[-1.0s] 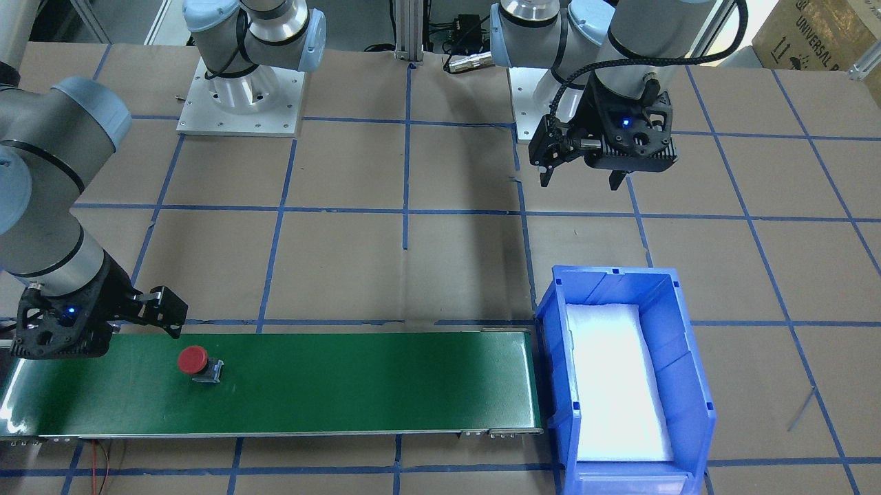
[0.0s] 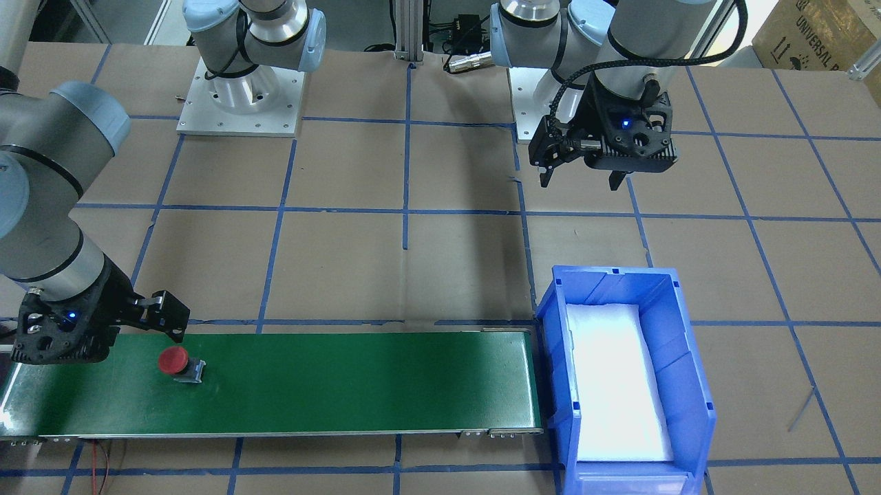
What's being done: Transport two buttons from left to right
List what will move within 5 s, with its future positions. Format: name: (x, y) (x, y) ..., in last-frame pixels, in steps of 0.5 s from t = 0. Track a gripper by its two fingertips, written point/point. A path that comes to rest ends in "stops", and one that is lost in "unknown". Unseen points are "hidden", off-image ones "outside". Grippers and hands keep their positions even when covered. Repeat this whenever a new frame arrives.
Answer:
red push button: (180, 364) (170, 365) (160, 365) (149, 366) (127, 366) (105, 367) hidden hidden hidden hidden hidden
robot's right gripper: (180, 338)/(117, 341) (183, 341)/(120, 344) (179, 358)/(116, 361) (181, 364)/(121, 367) (164, 365)/(133, 367) (79, 364)/(45, 367) outside outside outside outside outside

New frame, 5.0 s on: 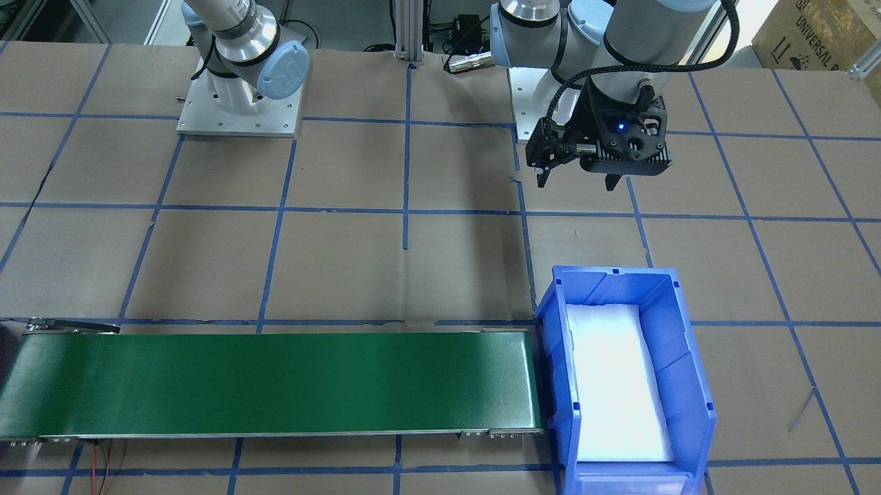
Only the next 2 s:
robot's right gripper: outside outside (183, 176)/(104, 179) (233, 183)/(161, 186) (233, 183)/(161, 185)

